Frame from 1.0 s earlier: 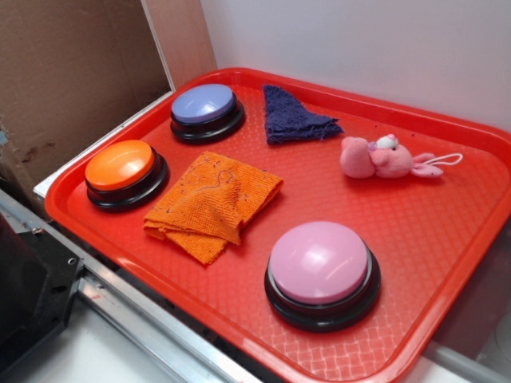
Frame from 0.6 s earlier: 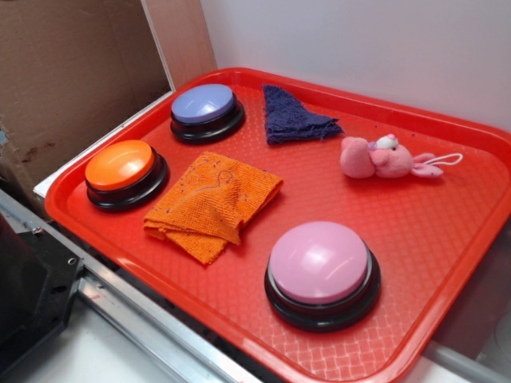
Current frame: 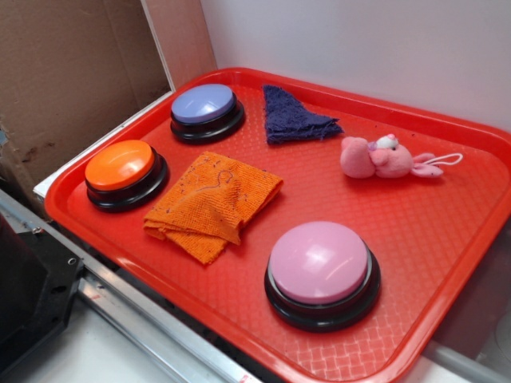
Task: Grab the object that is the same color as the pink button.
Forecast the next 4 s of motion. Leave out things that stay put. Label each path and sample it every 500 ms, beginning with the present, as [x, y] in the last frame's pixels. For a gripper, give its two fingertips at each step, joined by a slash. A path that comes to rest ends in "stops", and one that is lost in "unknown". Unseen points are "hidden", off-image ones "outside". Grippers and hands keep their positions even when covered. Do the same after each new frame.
pink plush bunny: [384, 160] [384, 160] [384, 160] [384, 160] [384, 160] [384, 159] [383, 158] [370, 150] [304, 105]
robot's right gripper: outside [251, 4]/[285, 19] [285, 29]/[316, 54] [243, 85]/[264, 119] [308, 74]/[337, 98] [336, 123]/[366, 155] [349, 150]/[377, 184] [352, 166]/[369, 186] [292, 141]/[310, 152]

